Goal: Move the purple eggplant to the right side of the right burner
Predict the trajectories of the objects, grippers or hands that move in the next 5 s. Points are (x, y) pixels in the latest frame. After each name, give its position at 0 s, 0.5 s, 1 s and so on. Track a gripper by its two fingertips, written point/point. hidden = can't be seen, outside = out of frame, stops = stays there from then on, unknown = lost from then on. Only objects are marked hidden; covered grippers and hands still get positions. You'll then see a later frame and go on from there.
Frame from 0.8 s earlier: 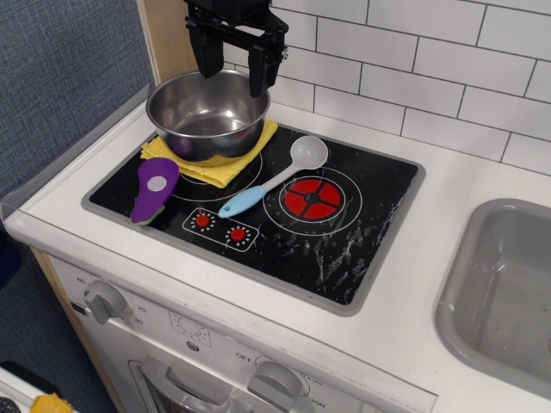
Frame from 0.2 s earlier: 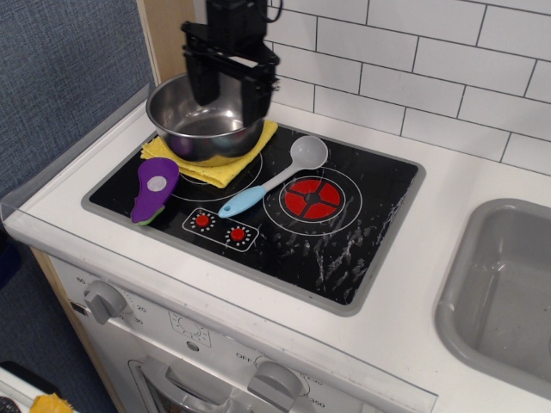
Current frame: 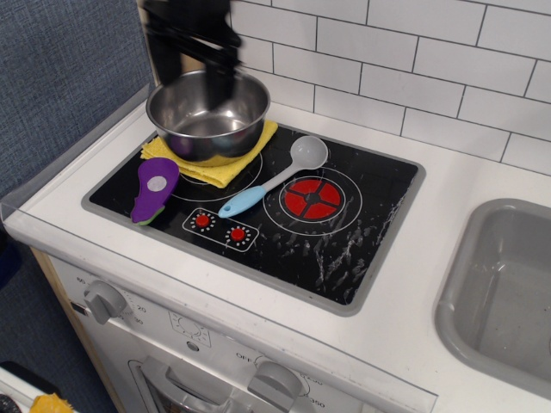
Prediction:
purple toy eggplant: (154, 189) (154, 189) (154, 189) (149, 186) (148, 184) (131, 175) (114, 142) (207, 124) (281, 111) (328, 145) (339, 168)
black robot gripper: (168, 84)/(217, 106) (113, 140)/(164, 160) (95, 182)/(147, 200) (108, 192)/(159, 209) (121, 199)/(164, 214) (107, 192)/(149, 207) (93, 163)/(135, 176) (182, 144)/(223, 162) (255, 131)/(293, 148) (303, 164)/(339, 179) (309, 165)/(352, 187)

